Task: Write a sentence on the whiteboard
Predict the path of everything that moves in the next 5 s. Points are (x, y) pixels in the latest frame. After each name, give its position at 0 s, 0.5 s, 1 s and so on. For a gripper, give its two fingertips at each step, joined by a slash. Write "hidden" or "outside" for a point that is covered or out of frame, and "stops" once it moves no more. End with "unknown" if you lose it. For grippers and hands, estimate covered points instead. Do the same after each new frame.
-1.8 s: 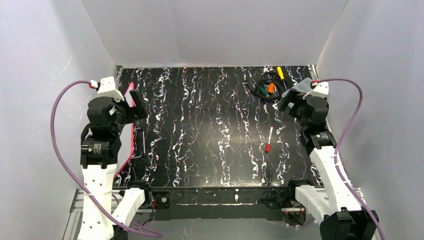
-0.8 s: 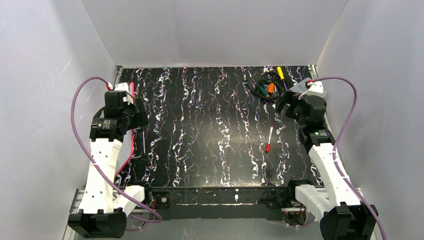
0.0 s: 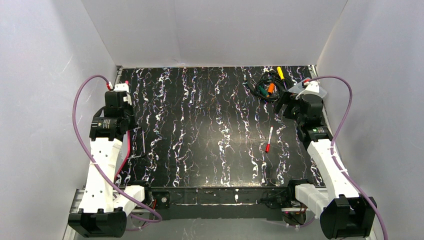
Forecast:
red-framed whiteboard: (121, 129) (124, 129) (130, 127) (144, 123) (161, 117) (168, 115) (166, 115) (163, 115) (163, 116) (159, 120) (159, 122)
robot's left gripper: (126, 123)/(130, 122) (129, 122)/(133, 121) (136, 118)/(140, 118) (150, 113)/(153, 113) (171, 107)/(175, 107) (187, 109)/(198, 110) (180, 113)/(194, 113) (158, 110)/(180, 109) (132, 117)/(151, 108) (137, 132)/(152, 119) (140, 140)/(151, 126)
robot's right gripper: (275, 102)/(294, 106) (274, 103)/(293, 107) (274, 103)/(292, 107) (274, 103)/(292, 107) (273, 103)/(291, 107) (269, 104)/(287, 107) (243, 106)/(258, 106) (213, 110)/(228, 109) (176, 114)/(191, 111) (171, 122)/(175, 121) (175, 123)/(176, 122)

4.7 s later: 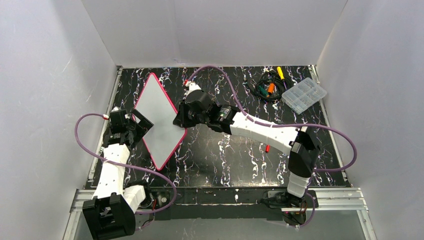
red-framed whiteboard: (158, 121) (160, 122) (163, 122) (175, 119) (188, 116) (196, 116) (203, 115) (201, 116) (200, 121) stops
robot's left gripper: (139, 139)/(151, 124) (142, 145)/(150, 134) (148, 150)/(154, 143) (164, 148)/(166, 145) (187, 146)/(190, 145) (199, 145)/(203, 143) (183, 142)/(193, 138) (168, 126)/(178, 122) (153, 115)/(168, 110) (155, 101)/(170, 98) (156, 123)/(170, 120)
robot's right gripper: (174, 122)/(176, 122) (177, 122)/(178, 122) (179, 120)/(180, 120) (188, 114)/(189, 113) (209, 110)/(209, 109) (224, 109)/(227, 107) (227, 111)/(231, 109) (225, 111)/(225, 110) (225, 113)/(225, 113) (223, 113)/(233, 104) (243, 96)/(261, 90)

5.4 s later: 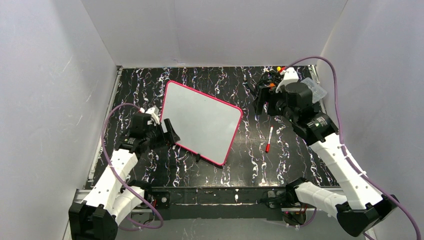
robot's left gripper: (165, 142)/(179, 138) (164, 149)/(176, 144) (168, 144)/(176, 141) (169, 144)/(174, 143) (172, 148)/(174, 147) (166, 149)/(175, 147) (169, 144)/(177, 142) (171, 144)/(175, 143) (172, 147)/(176, 146) (177, 152)/(180, 151) (182, 155)/(185, 154)
robot's right gripper: (253, 102)/(273, 100) (262, 111)/(282, 113) (259, 112)/(278, 114) (257, 113)/(275, 115) (256, 113)/(274, 115) (256, 114)/(274, 116) (256, 114)/(274, 116) (256, 114)/(274, 116) (256, 114)/(274, 116) (257, 116)/(276, 118) (264, 121)/(282, 126)

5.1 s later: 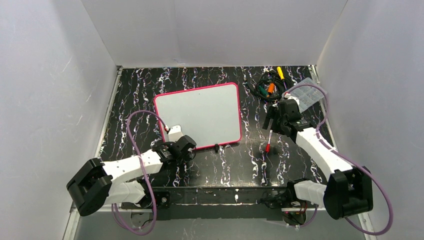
white marker pen: (270, 139) (270, 139) (269, 135) (261, 127) (245, 113) (244, 110) (243, 111) (232, 126) (226, 141) (223, 149) (223, 151)
red marker cap: (268, 149) (268, 149) (267, 146) (259, 139) (244, 128) (243, 126) (241, 127) (226, 139) (215, 153) (211, 160) (211, 162)
robot's left gripper: (184, 155)/(187, 154) (187, 154)/(194, 153) (186, 154)/(201, 152) (218, 140)/(231, 142) (241, 137)/(252, 141) (245, 134)/(251, 136) (248, 132)/(250, 133) (224, 153)/(225, 155) (210, 165)/(211, 168) (210, 169)/(210, 171) (210, 170)/(210, 172)
robot's right gripper: (265, 125)/(282, 130) (265, 135)/(276, 138) (269, 133)/(269, 133) (266, 117)/(266, 117) (246, 108)/(246, 108) (244, 105)/(244, 105) (243, 107)/(244, 107) (236, 120)/(245, 116) (225, 147)/(228, 144) (223, 154)/(224, 152) (223, 154)/(224, 153)

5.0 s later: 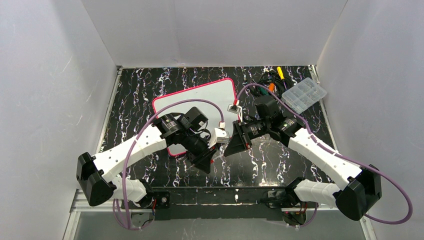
white marker pen: (223, 151) (225, 156) (233, 147) (269, 114) (280, 109) (279, 109) (273, 108) (241, 110) (207, 116) (189, 115) (177, 114)
red marker cap: (211, 162) (202, 165) (202, 159) hidden hidden hidden (250, 161) stops
robot's left gripper: (210, 170)/(210, 172) (206, 170)/(206, 172) (203, 167)/(204, 169) (231, 161)/(232, 163) (244, 159)/(246, 160) (243, 156)/(252, 162) (235, 140)/(247, 151) (170, 105)/(185, 109) (151, 108)/(162, 105) (152, 106)/(160, 105) (155, 107)/(159, 106)
robot's right gripper: (223, 154)/(224, 153) (229, 152)/(229, 151) (236, 146)/(237, 145) (263, 116)/(265, 116) (279, 109)/(281, 109) (279, 111)/(281, 111) (276, 109)/(278, 109) (246, 108)/(248, 108) (208, 119)/(209, 118) (184, 115)/(185, 114) (178, 114)/(180, 113)

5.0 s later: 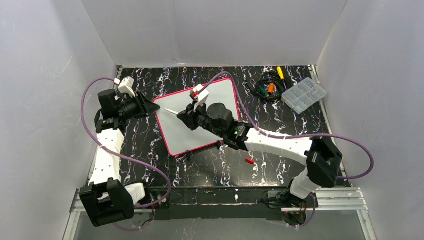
white marker pen: (177, 114) (176, 113) (173, 111) (175, 115) (176, 119) (178, 121) (178, 119) (179, 118) (179, 122) (181, 120) (182, 117)
robot's right gripper: (178, 114)/(180, 113) (176, 114)/(177, 113) (174, 112)/(175, 111) (174, 112)/(176, 111) (175, 121)/(176, 120) (179, 122)/(180, 121) (181, 119)/(183, 118) (179, 117)/(180, 116) (180, 123)/(181, 122) (182, 120)/(183, 119) (181, 117)/(183, 116)

